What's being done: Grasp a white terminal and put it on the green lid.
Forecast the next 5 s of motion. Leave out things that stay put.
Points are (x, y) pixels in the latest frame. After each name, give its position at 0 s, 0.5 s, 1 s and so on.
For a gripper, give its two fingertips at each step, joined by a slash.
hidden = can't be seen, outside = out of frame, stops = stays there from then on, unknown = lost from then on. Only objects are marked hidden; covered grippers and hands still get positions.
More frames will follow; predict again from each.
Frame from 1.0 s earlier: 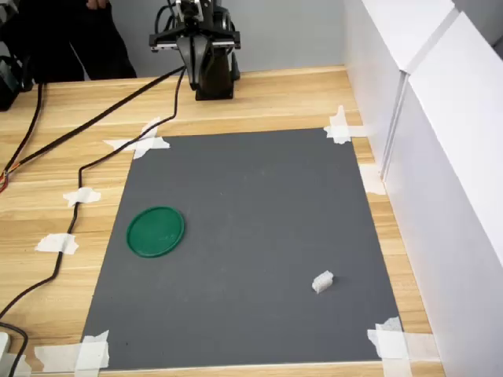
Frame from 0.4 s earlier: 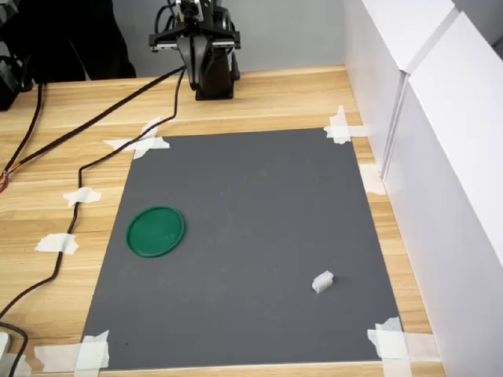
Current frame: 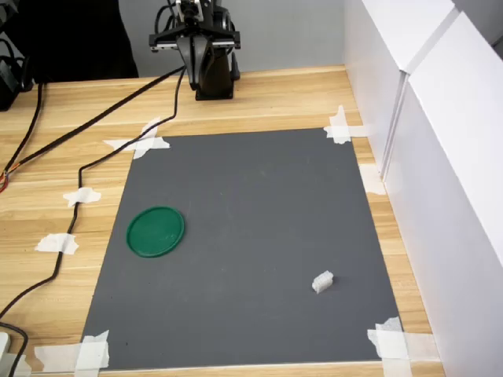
gripper: (197, 90)/(197, 90) (198, 90)/(198, 90) (190, 69)/(190, 69) (177, 63)/(177, 63) (181, 118)/(178, 118) (204, 165)/(157, 173) (290, 198)/(235, 210) (333, 251)/(282, 266) (343, 265)/(295, 280) (340, 275)/(293, 289) (336, 277)/(307, 287)

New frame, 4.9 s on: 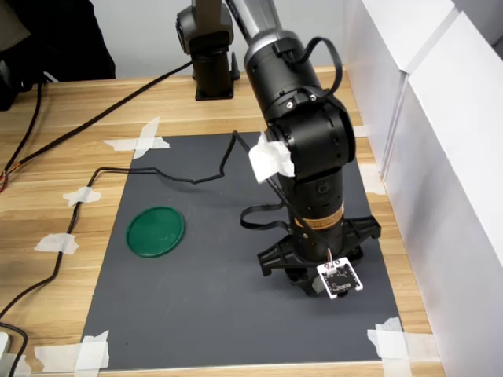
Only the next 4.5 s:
white terminal: (323, 282) (319, 265) (246, 237) (173, 209) (154, 217) (151, 223) stops
gripper: (340, 275)/(302, 288) (328, 263)/(305, 271) (270, 196)/(246, 203) (179, 201)/(156, 205) (167, 216)/(146, 221) (166, 223)/(142, 228) (170, 222)/(129, 230) (154, 169)/(111, 170) (149, 70)/(147, 70) (170, 83)/(170, 83)

